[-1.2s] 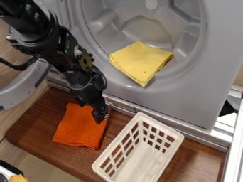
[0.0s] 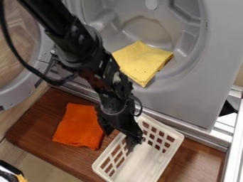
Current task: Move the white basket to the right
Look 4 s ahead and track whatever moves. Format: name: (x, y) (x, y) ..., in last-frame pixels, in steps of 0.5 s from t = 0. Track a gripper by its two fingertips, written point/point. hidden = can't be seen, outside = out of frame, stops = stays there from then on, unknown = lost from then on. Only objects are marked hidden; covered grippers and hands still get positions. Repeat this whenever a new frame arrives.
white plastic basket: (138, 153) (138, 150) (138, 148) (152, 146) (178, 148) (202, 157) (203, 160) stops
black robot gripper: (108, 135)/(130, 151) (111, 139)/(126, 150) (114, 142)/(121, 148) (128, 141)/(133, 145) (152, 145)/(157, 149) (175, 156)/(180, 160) (175, 160)/(181, 165) (165, 156)/(189, 168) (167, 136)/(194, 151)

